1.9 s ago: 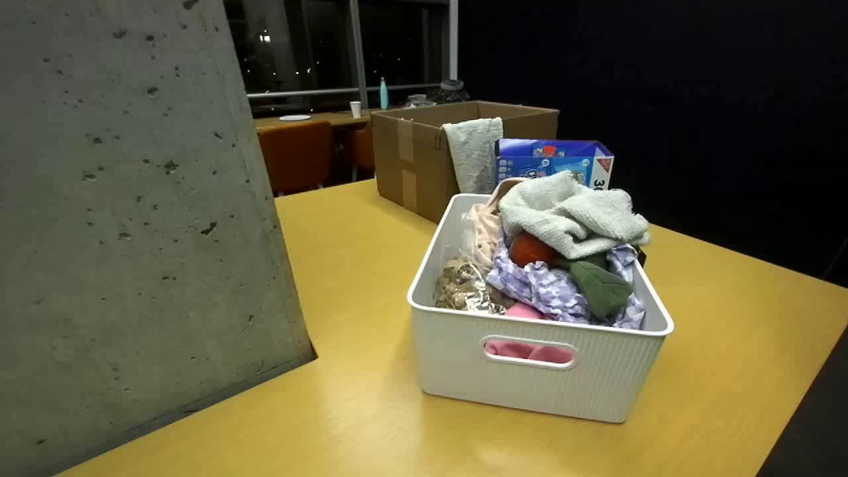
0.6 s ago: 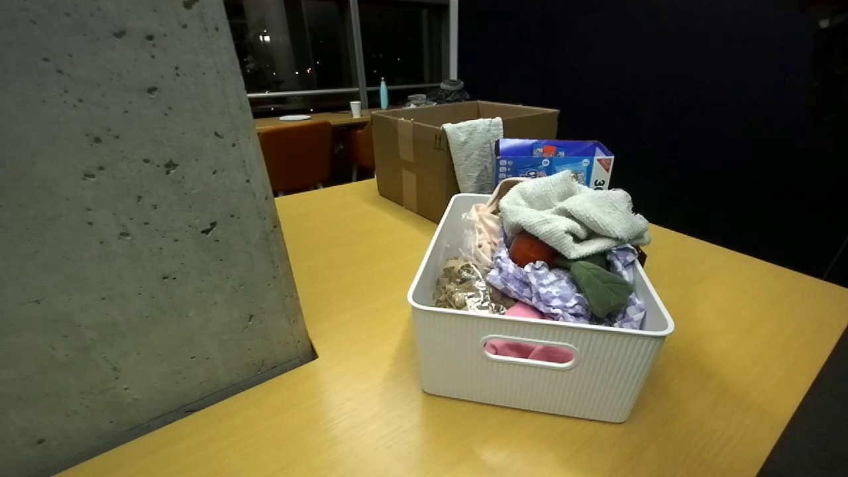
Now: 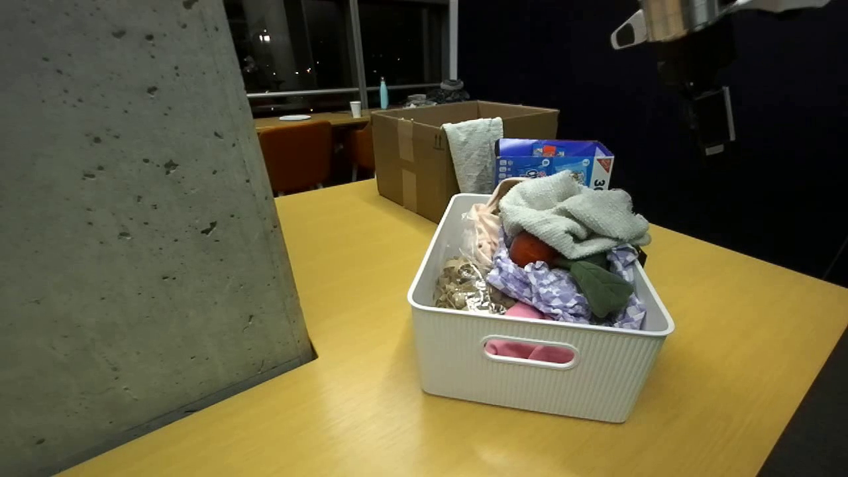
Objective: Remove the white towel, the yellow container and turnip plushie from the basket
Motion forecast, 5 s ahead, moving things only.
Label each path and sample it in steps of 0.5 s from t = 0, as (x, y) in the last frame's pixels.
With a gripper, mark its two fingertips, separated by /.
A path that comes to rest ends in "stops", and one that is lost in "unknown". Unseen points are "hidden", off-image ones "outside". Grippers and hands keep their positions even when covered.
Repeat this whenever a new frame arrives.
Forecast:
white towel: (572, 215) (572, 215) (572, 215) (572, 218) (571, 224) (573, 225) (613, 211) (702, 215) (769, 238) (728, 247) (680, 268)
gripper: (702, 142)/(715, 167) (622, 161)/(645, 184) (613, 163)/(637, 186) (596, 203)/(618, 230) (588, 238)/(596, 251) (596, 243)/(598, 248) (649, 221)/(651, 226) (779, 194)/(781, 200) (834, 196)/(836, 202) (762, 199)/(763, 204) (691, 234)/(692, 239)

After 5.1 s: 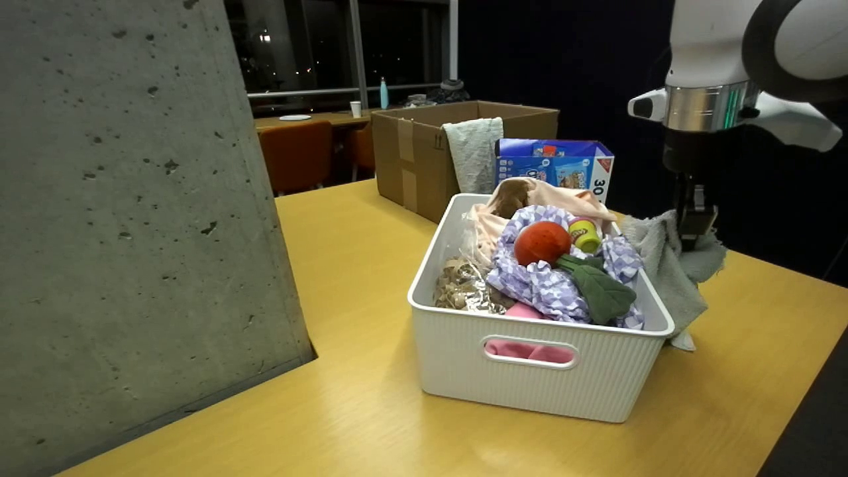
white towel: (670, 276) (688, 324) stops
gripper: (682, 237)/(684, 247) (678, 213)/(685, 242) (657, 158)/(659, 186) (619, 189)/(607, 209) (593, 209)/(563, 219) (606, 208)/(567, 212) (625, 207)/(583, 207) (625, 210)/(584, 209) (609, 222)/(568, 222) (595, 242)/(573, 242) (597, 238)/(578, 237)

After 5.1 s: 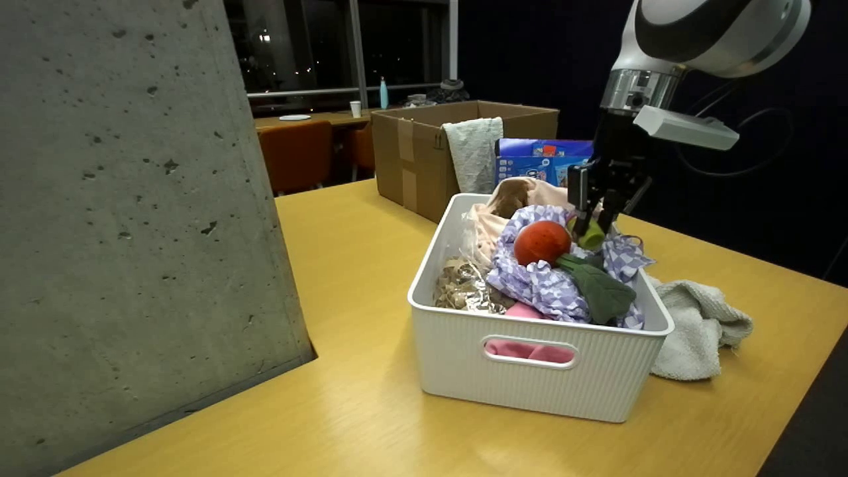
small yellow container: (586, 232) (638, 216) (690, 200) (678, 226) (655, 242) (633, 256) (632, 259) stops
red turnip plushie with green leaves: (571, 268) (571, 268) (571, 268) (571, 268) (571, 268) (570, 268) (561, 266) (551, 265) (543, 264) stops
white plastic basket: (538, 310) (538, 310) (538, 310) (538, 310) (538, 310) (537, 310) (529, 309) (521, 307) (514, 306) stops
gripper: (599, 234)/(581, 234) (645, 207)/(625, 206) (705, 205)/(686, 202) (694, 229)/(676, 227) (656, 253)/(639, 252) (650, 248)/(620, 246) (641, 235)/(605, 233) (631, 220)/(587, 222) (628, 202)/(577, 209) (588, 176)/(543, 188) (553, 204)/(515, 219)

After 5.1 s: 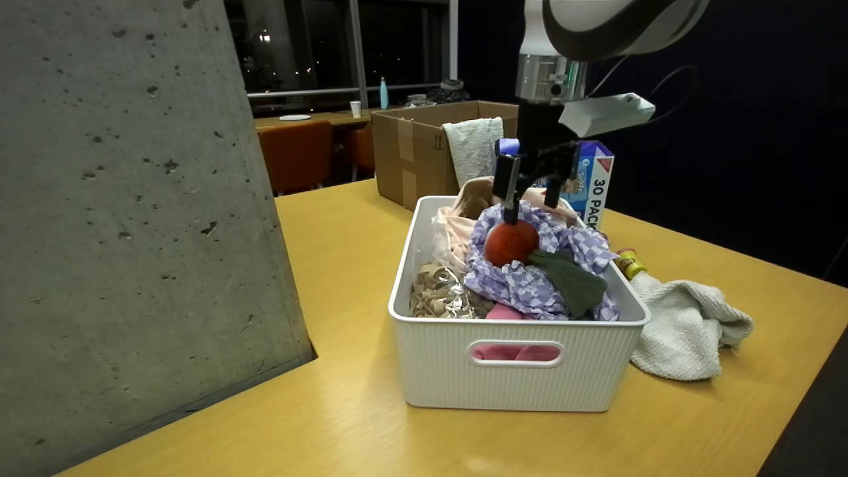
red turnip plushie with green leaves: (543, 264) (543, 264) (539, 266) (535, 250) (569, 197) (624, 164) (684, 162) (691, 156) (680, 138) (670, 151) (661, 199)
gripper: (549, 206)/(512, 222) (523, 230)/(492, 246) (511, 240)/(499, 247) (504, 228)/(499, 230) (524, 166)/(519, 168) (610, 122)/(605, 123) (664, 138)/(659, 139) (667, 135)/(662, 135) (655, 118)/(650, 119) (655, 109)/(650, 111) (640, 164)/(636, 166)

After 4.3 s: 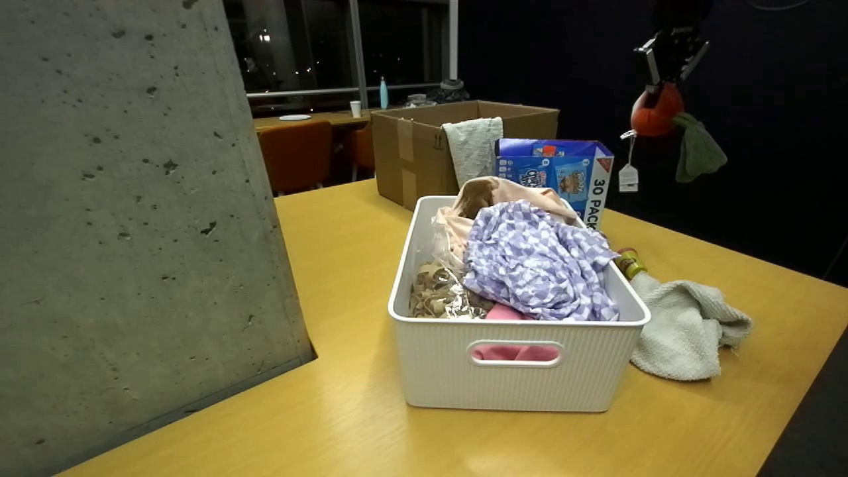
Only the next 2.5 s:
red turnip plushie with green leaves: (674, 129) (665, 176) (656, 224) (652, 254) (644, 267) (640, 268)
gripper: (657, 106)/(652, 107) (647, 133)/(642, 134) (633, 200)/(629, 202) (627, 240)/(621, 243) (624, 236)/(602, 247) (623, 224)/(588, 238)

